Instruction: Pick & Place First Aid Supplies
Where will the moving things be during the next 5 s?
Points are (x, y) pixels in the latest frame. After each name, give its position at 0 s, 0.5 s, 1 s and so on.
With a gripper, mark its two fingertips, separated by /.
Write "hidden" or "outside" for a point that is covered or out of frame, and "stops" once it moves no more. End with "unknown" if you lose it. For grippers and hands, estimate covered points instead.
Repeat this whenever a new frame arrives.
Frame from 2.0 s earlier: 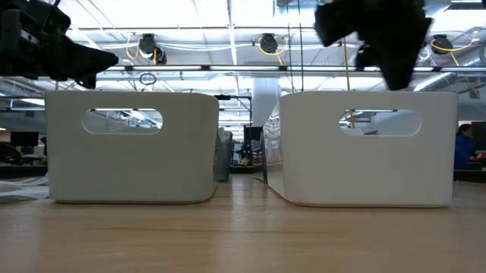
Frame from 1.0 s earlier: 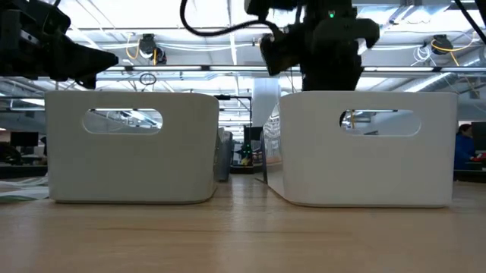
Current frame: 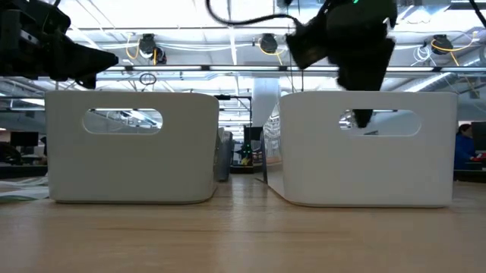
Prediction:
white and orange packet: hidden hidden hidden hidden hidden hidden hidden (420, 71) (376, 83) (333, 117) hidden
robot's right gripper: (365, 120)/(363, 124) outside outside outside outside outside outside (433, 72)/(433, 72) (351, 79)/(351, 79) (315, 121)/(315, 121) (317, 143)/(316, 145)

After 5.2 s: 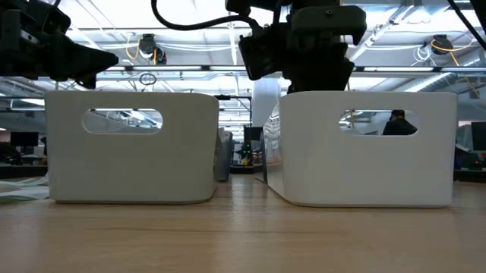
robot's right gripper: (319, 143)/(316, 147) (347, 112)/(356, 120) (474, 100)/outside outside outside outside outside outside outside outside (402, 85)/(402, 85)

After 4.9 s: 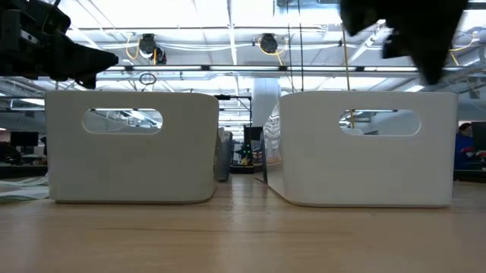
robot's right gripper: (429, 83)/(429, 83) (331, 102)/(331, 102) (326, 152)/(326, 152) (316, 149)/(316, 152) (306, 149)/(327, 152) (361, 108)/(381, 114) outside outside outside outside outside

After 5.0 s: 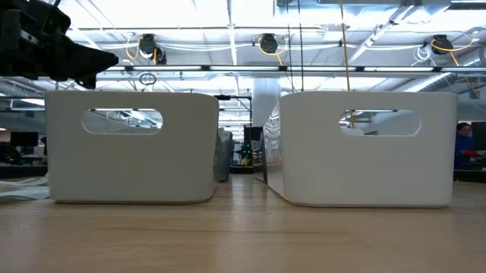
flat wrapped bandage: hidden hidden hidden (353, 85) (333, 114) hidden hidden hidden hidden hidden hidden
robot's right gripper: outside outside outside (342, 76)/(342, 76) (333, 128)/(333, 128) (341, 148)/(340, 150) (322, 97)/(312, 114) (346, 65)/(334, 66) (362, 83)/(360, 88) (367, 84)/(366, 90) (364, 73)/(365, 80)

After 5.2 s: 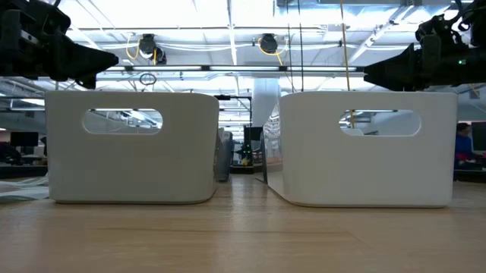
robot's left gripper: (118, 59)/(116, 57) (119, 63)/(117, 61) (117, 70)/(117, 69) (102, 87)/(104, 84) (84, 103)/(84, 102) (82, 135)/(82, 138) (89, 155)/(85, 160) (88, 163)/(84, 166) (86, 165)/(84, 166) (85, 166)/(85, 166) (64, 130)/(64, 130)

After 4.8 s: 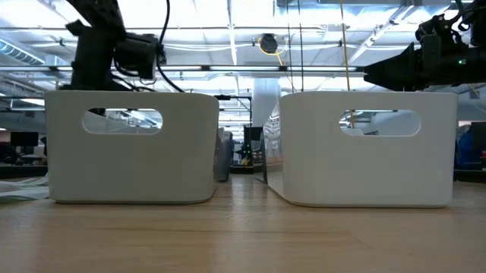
robot's left gripper: (73, 147)/(73, 147) (76, 106)/(76, 106) (150, 101)/(150, 101) (182, 126)/(182, 126) (185, 152)/(186, 152) (186, 151)/(188, 151) (171, 113)/(175, 107) (132, 125)/(136, 120) (68, 133)/(82, 129) (60, 140)/(82, 137) (54, 172)/(77, 174)

